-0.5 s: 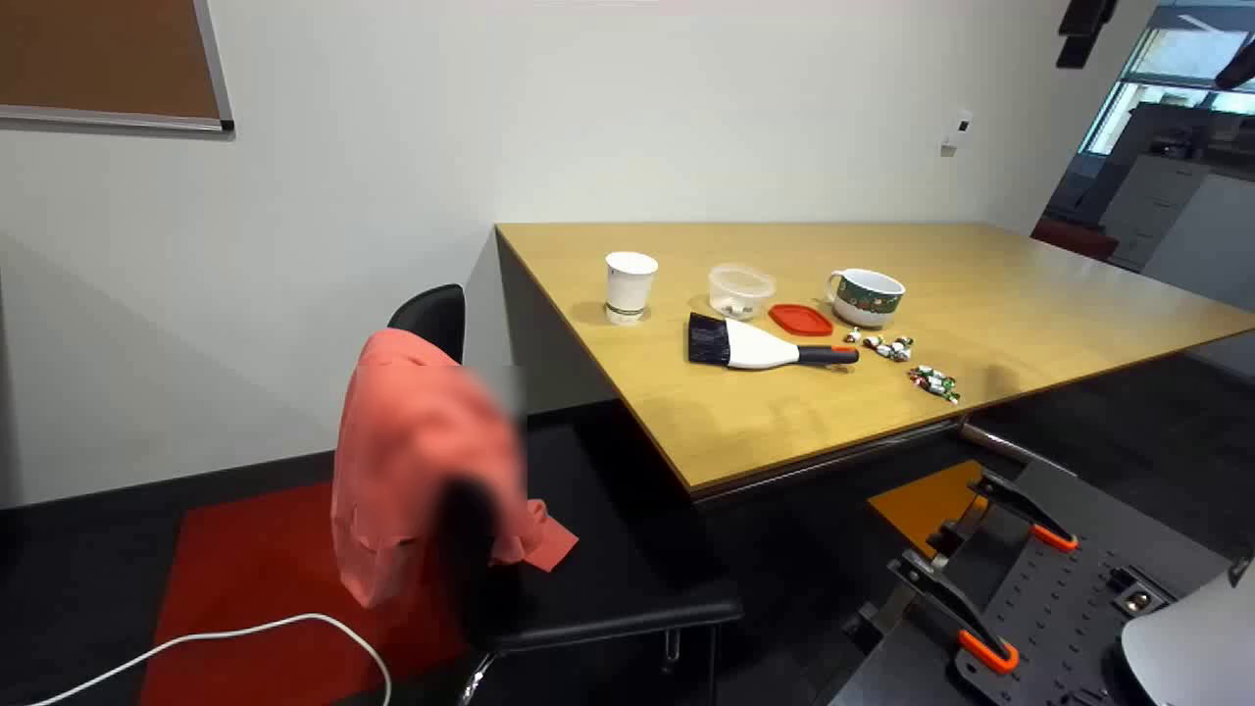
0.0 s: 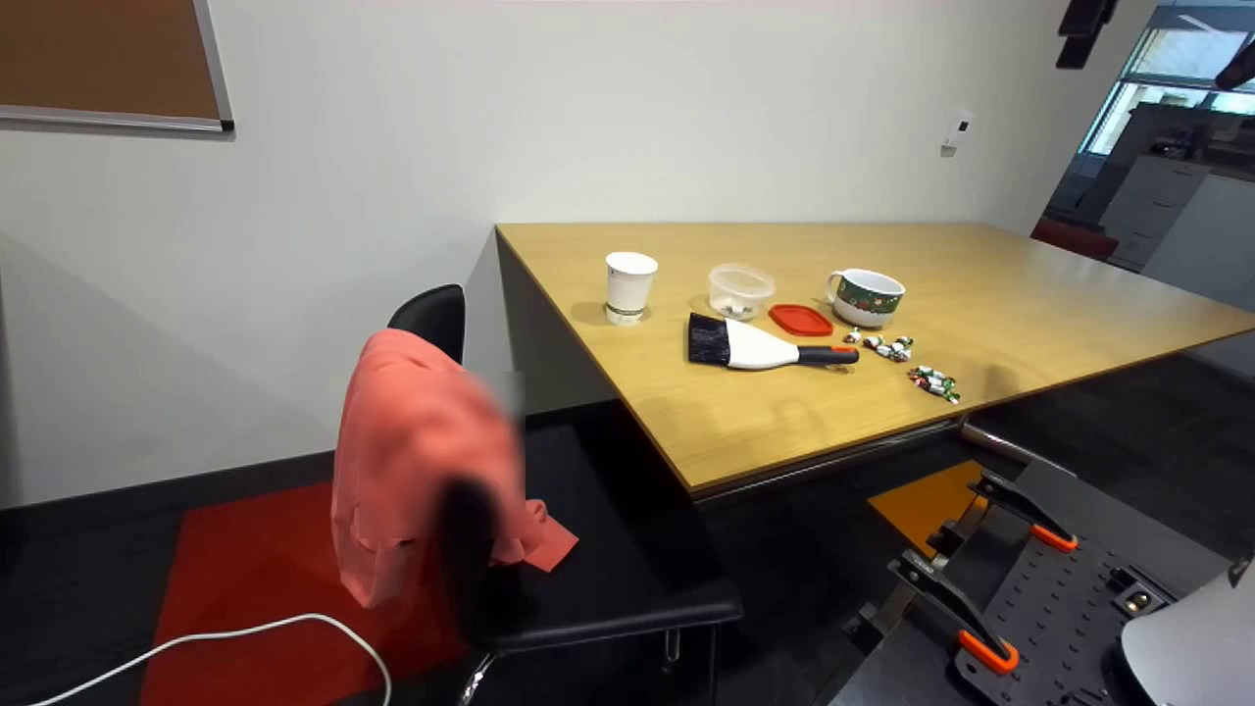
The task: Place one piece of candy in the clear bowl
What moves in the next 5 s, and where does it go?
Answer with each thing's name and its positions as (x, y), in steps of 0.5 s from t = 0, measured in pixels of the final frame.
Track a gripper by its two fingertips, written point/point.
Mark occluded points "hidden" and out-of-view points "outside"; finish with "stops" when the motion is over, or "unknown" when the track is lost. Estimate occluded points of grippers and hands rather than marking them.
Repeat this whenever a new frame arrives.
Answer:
gripper: (1064, 67)/(1070, 36) (1064, 67)/(1070, 36) (1052, 82)/(1042, 56) (1004, 145)/(969, 131) (998, 230)/(950, 221) (1016, 262)/(964, 251) (1016, 262)/(964, 251) (999, 286)/(944, 276) (980, 316)/(924, 307) (972, 331)/(926, 324) (950, 346)/(911, 335)

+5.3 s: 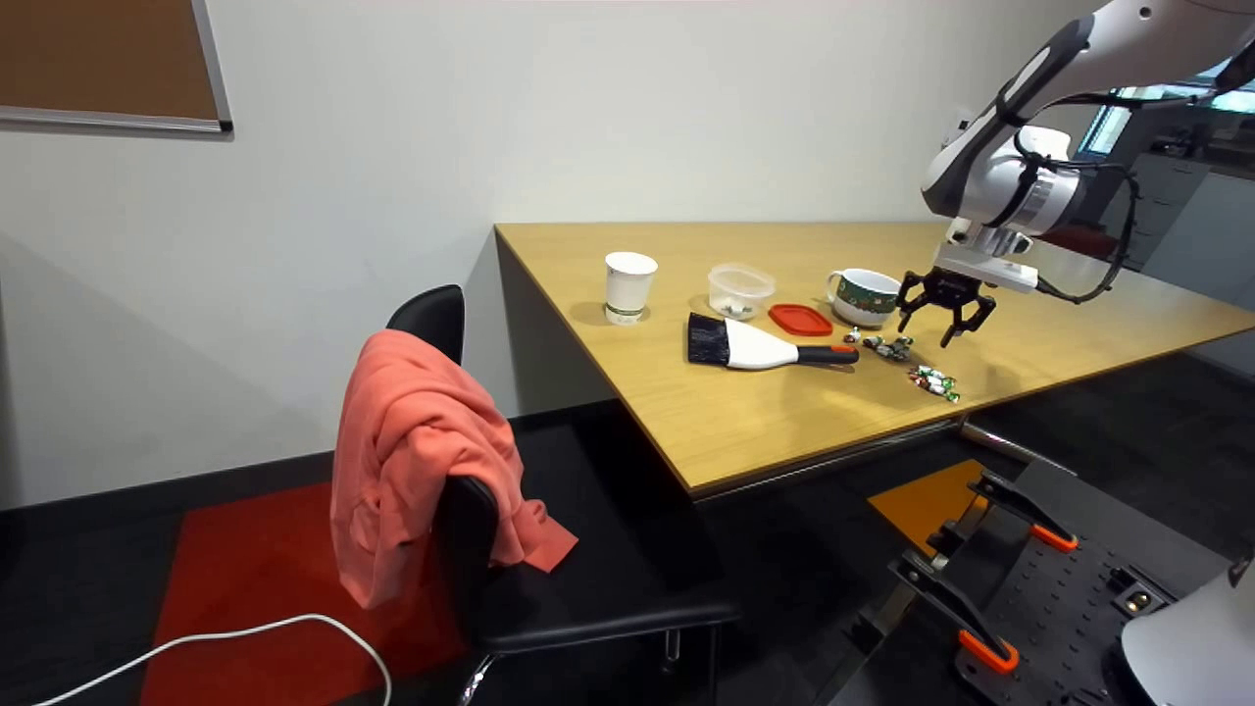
small wrapped candy: (900, 353) (900, 353) (900, 353) (900, 353) (902, 353) (900, 322) (898, 290) (895, 260) (886, 252) (848, 240) (790, 234)
gripper: (942, 344)/(903, 331) (940, 345)/(904, 332) (938, 361)/(903, 349) (932, 364)/(897, 352) (920, 361)/(896, 352) (914, 358)/(902, 354) (926, 321)/(914, 316) (901, 263)/(890, 257) (898, 262)/(886, 256) (856, 237)/(846, 231) (795, 235)/(784, 231)

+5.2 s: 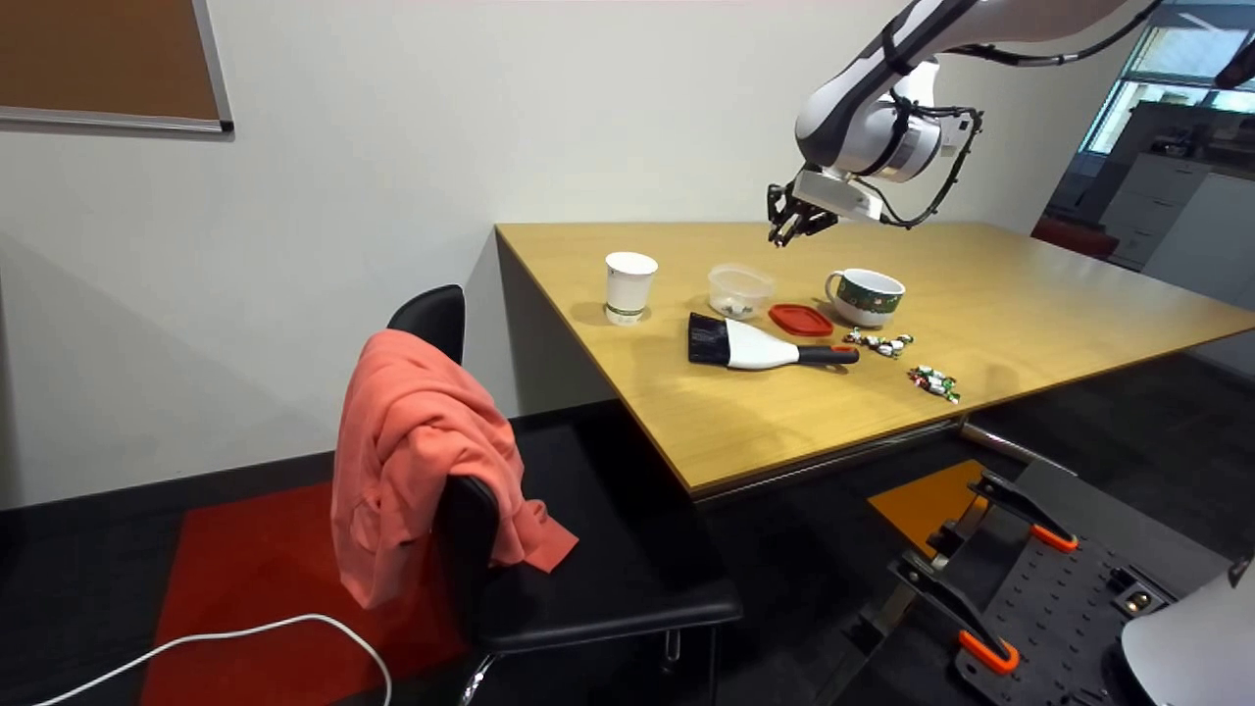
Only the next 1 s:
small wrapped candy: (777, 239) (754, 258) (745, 310)
gripper: (783, 241)/(773, 237) (760, 258)/(750, 255) (765, 259)/(735, 249)

